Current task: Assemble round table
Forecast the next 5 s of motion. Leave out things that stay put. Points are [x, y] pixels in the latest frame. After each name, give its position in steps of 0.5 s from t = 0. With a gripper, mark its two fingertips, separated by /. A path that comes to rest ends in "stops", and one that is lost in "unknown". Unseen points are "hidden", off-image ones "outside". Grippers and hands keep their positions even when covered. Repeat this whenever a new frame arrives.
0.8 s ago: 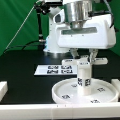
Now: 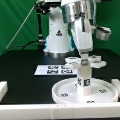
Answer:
gripper: [84, 62]/[85, 65] [83, 55]/[88, 58] [82, 55]/[90, 57] [79, 55]/[97, 55] [76, 56]/[99, 54] [77, 56]/[98, 53] [77, 58]/[91, 53] [80, 57]/[87, 52] [85, 58]/[82, 53] [87, 61]/[84, 56] [86, 65]/[83, 59]

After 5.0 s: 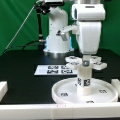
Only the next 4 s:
gripper: [86, 65]/[83, 59] [85, 65]/[82, 60] [83, 65]/[84, 60] [80, 64]/[87, 61] [78, 63]/[90, 61] [78, 63]/[92, 62] [77, 63]/[92, 62] [78, 62]/[91, 63] [81, 61]/[89, 63]

